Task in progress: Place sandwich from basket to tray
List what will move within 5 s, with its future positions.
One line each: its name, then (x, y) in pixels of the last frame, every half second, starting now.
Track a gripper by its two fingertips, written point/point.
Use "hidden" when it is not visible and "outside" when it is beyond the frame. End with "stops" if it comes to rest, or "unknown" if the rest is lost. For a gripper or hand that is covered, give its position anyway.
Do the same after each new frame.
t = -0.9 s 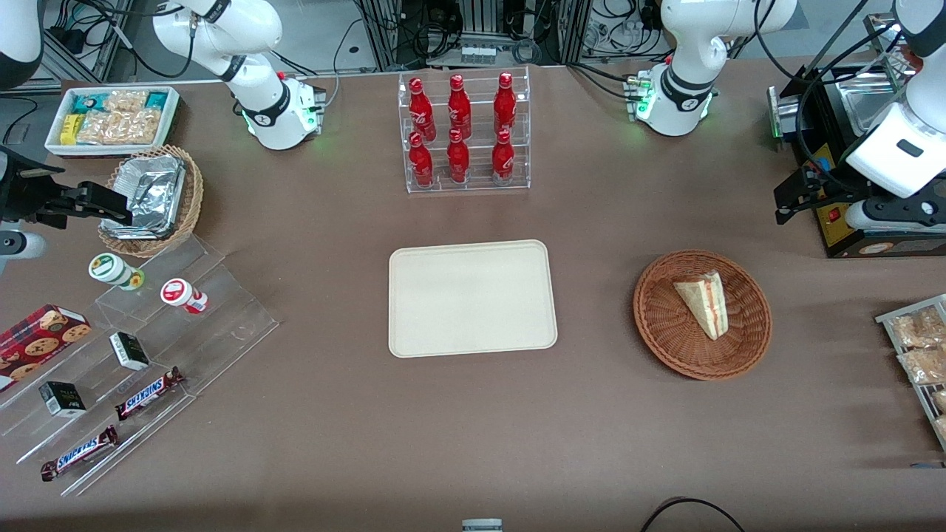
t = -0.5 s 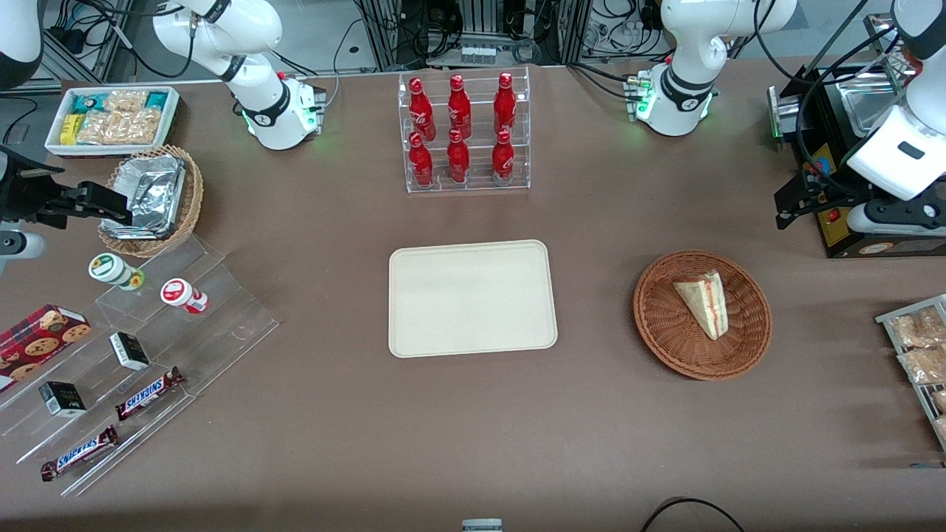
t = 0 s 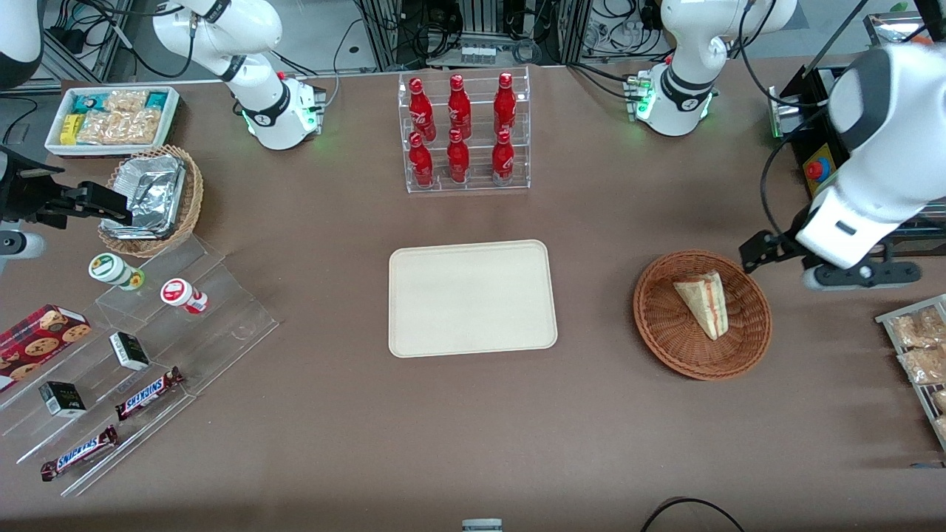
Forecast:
triangular sandwich: (705, 303) (705, 303) (705, 303) (705, 303) (705, 303) (707, 304) (711, 308) (667, 315) (624, 321) (557, 326) (502, 320)
gripper: (747, 269)/(802, 266) (716, 290)/(758, 278) (705, 296)/(742, 279) (695, 302)/(731, 285) (692, 301)/(727, 285) (689, 298)/(719, 285) (708, 292)/(719, 288) (709, 296)/(717, 294) (631, 301)/(639, 300) (555, 307)/(563, 307) (499, 303)/(506, 303)

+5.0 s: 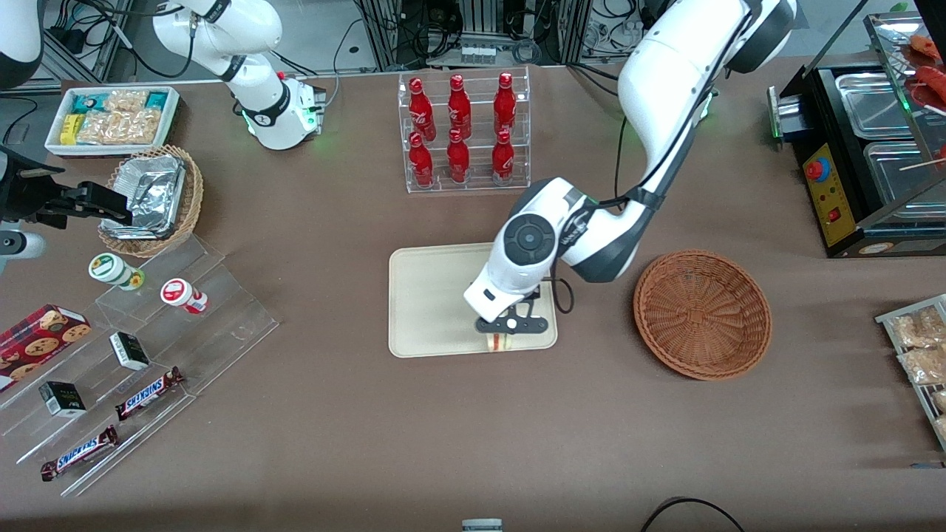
triangular sandwich: (497, 319) (483, 306) (476, 298) stops
gripper: (496, 301)/(503, 301) (478, 286)/(485, 287) (474, 281)/(481, 282) (477, 283)/(483, 283) (469, 278)/(482, 278) (460, 282)/(498, 281) (490, 280)/(534, 275) (574, 271)/(625, 263) (654, 241)/(711, 235) (716, 224)/(776, 222) (744, 220)/(805, 219)

